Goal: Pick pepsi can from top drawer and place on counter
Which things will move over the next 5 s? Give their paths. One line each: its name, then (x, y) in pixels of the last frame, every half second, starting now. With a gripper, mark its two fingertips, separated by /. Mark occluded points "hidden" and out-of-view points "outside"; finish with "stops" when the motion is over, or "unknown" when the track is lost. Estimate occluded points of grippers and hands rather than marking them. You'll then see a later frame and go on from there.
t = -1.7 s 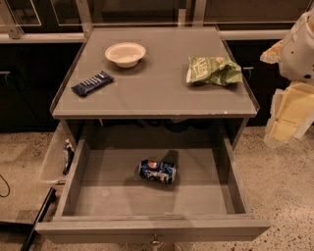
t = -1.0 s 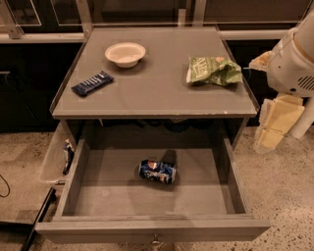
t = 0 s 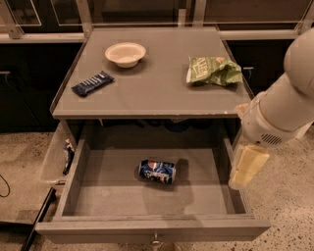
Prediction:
robot gripper: (235, 108)/(235, 186) (220, 122)/(217, 195) (205, 135)/(199, 205) (193, 140)/(186, 208) (187, 142)/(178, 208) (181, 141)/(171, 205) (172, 137)/(162, 199) (164, 140)/(157, 199) (160, 144)/(154, 199) (157, 150)/(151, 196) (152, 160)/(148, 185)

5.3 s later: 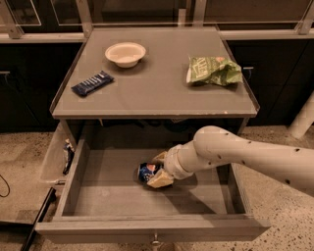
blue pepsi can: (156, 175) (156, 175) (156, 177) (164, 166) (171, 153) (177, 139) (184, 125) (173, 101) (168, 84) (165, 76) (163, 78)
robot gripper: (152, 160)/(148, 184) (151, 161)/(147, 184) (151, 163)/(147, 186) (158, 151)/(155, 177) (164, 138)/(161, 164) (171, 123)/(167, 149) (177, 108)/(173, 134) (167, 84)/(164, 111) (162, 68)/(160, 93) (160, 61)/(157, 84) (159, 64)/(155, 85)

